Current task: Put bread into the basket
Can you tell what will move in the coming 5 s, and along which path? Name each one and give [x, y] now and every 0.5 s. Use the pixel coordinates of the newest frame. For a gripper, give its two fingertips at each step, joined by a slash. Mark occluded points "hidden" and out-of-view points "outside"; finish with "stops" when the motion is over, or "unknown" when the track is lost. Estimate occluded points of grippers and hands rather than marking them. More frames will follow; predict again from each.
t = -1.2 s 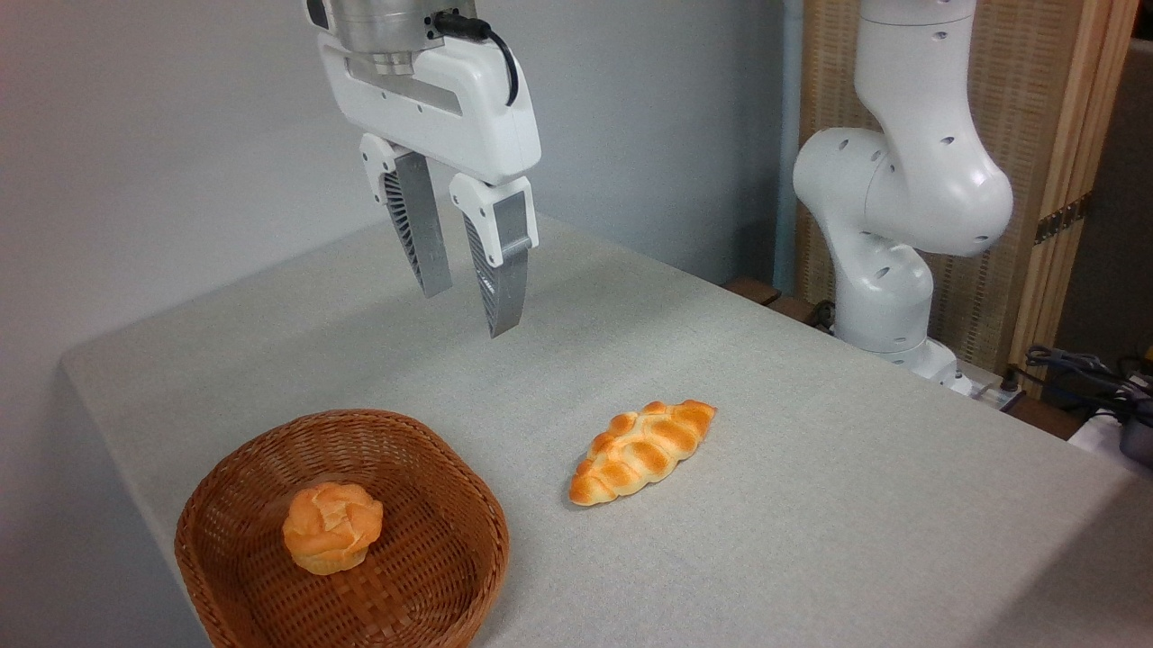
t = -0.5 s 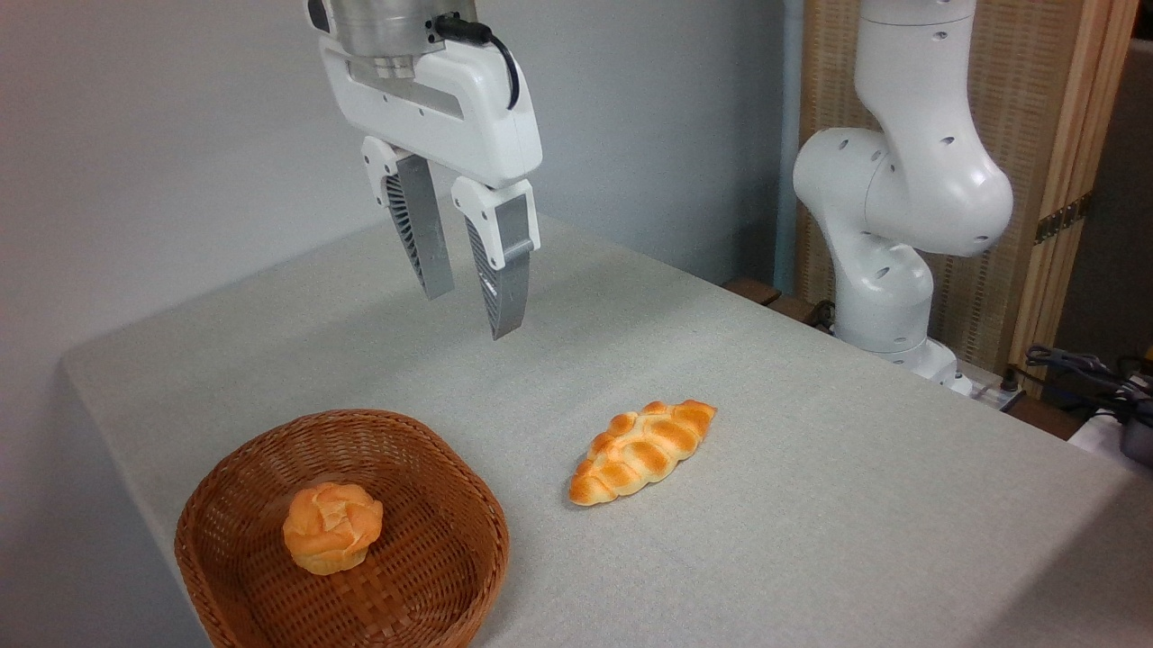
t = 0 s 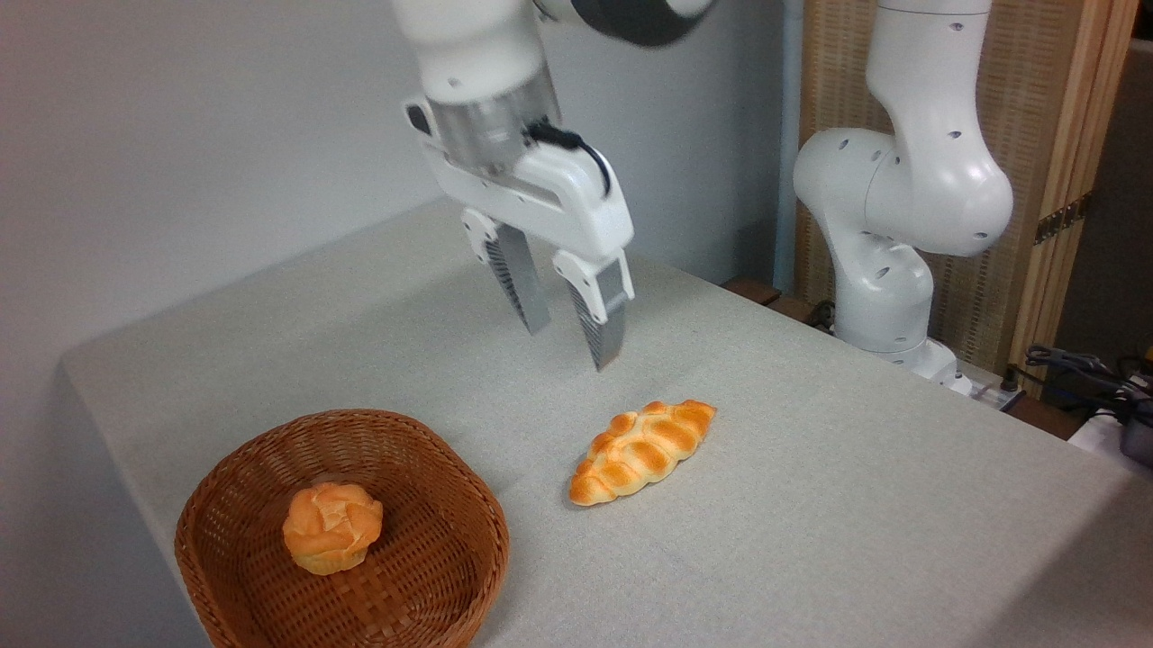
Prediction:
braided bread loaf: [641, 450] [641, 450] [641, 450] [641, 450] [594, 459] [479, 483] [363, 506] [344, 551] [355, 566] stops
robot gripper: [539, 329]/[605, 367] [596, 396]/[659, 430] [615, 431]/[670, 463] [617, 441]/[666, 471] [573, 450]/[614, 479] [460, 473]/[500, 506] [347, 496]/[387, 533] [319, 502]/[366, 551] [335, 424]/[394, 478] [411, 303]/[472, 350] [442, 294]/[504, 335]

